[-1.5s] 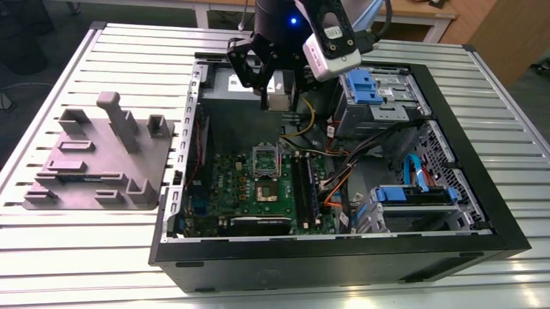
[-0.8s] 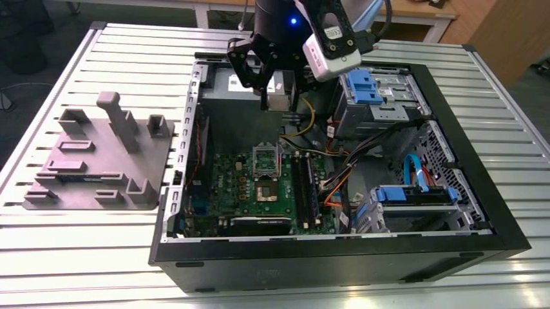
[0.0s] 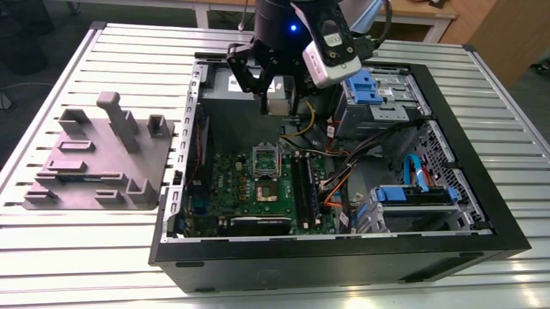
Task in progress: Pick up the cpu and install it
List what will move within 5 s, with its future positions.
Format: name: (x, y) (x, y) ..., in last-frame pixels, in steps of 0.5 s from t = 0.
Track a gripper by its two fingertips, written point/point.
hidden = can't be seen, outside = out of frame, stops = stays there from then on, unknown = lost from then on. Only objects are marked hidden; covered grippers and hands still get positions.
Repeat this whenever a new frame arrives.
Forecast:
square silver CPU: (278, 107) (277, 111) (277, 115) (277, 118) (277, 118) (277, 119) (276, 122) (276, 125) (275, 131) (275, 136) (274, 142)
gripper: (293, 112)/(267, 111) (293, 118)/(267, 117) (292, 122)/(267, 122) (291, 124)/(267, 124) (291, 124)/(267, 124) (291, 124)/(267, 124) (291, 126)/(267, 126) (291, 131)/(267, 130) (290, 136)/(266, 136) (290, 143)/(266, 143) (288, 147)/(265, 147)

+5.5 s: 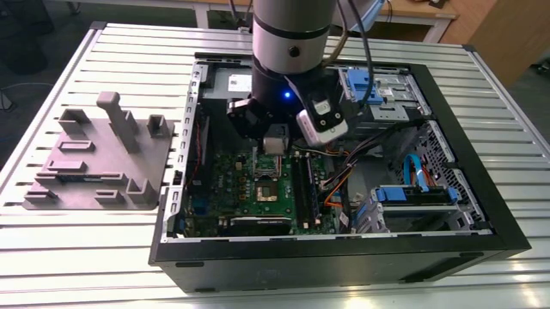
square silver CPU: (273, 146) (273, 151) (273, 155) (273, 158) (272, 162) (272, 166) (272, 171) (271, 174) (271, 178) (270, 182) (269, 185)
gripper: (288, 151)/(264, 151) (288, 157)/(264, 158) (287, 159)/(264, 159) (287, 162)/(264, 162) (287, 167)/(264, 167) (286, 172)/(264, 172) (286, 175)/(264, 175) (286, 180)/(263, 180) (285, 184)/(263, 184) (284, 186)/(262, 187) (283, 189)/(262, 190)

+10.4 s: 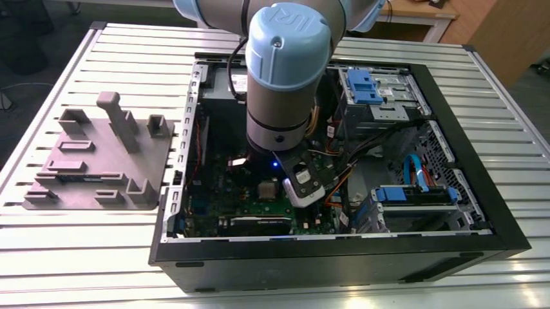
gripper: (280, 195)/(260, 195) (280, 195)/(260, 195) (280, 195)/(260, 195) (282, 194)/(258, 195) (282, 194)/(258, 195) (282, 192)/(258, 192) (282, 190)/(258, 190) (276, 190)/(264, 190) (271, 190)/(269, 190) stops

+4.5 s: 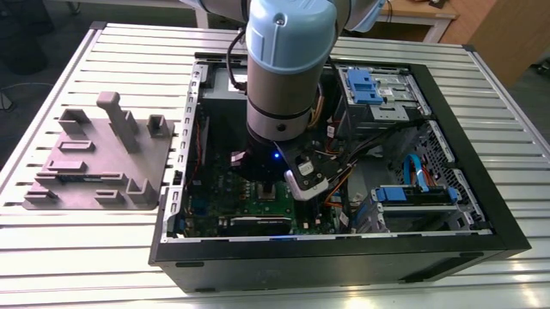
gripper: (270, 190)/(270, 190) (270, 190)/(270, 190) (270, 190)/(270, 190) (270, 189)/(270, 189) (271, 184)/(271, 184) (271, 178)/(271, 178) stops

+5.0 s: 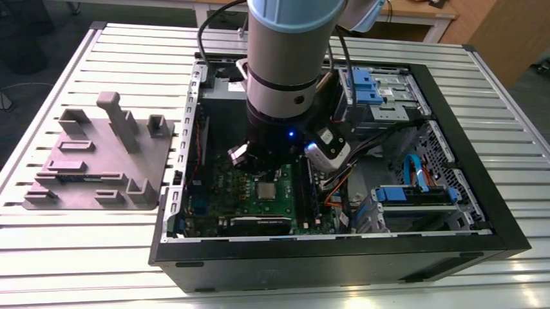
gripper: (271, 179)/(271, 179) (271, 179)/(270, 179) (270, 179)/(270, 179) (270, 179)/(270, 179) (270, 179)/(270, 179) (270, 179)/(270, 179) (271, 177)/(270, 177) (276, 169)/(276, 169) (284, 167)/(284, 167) stops

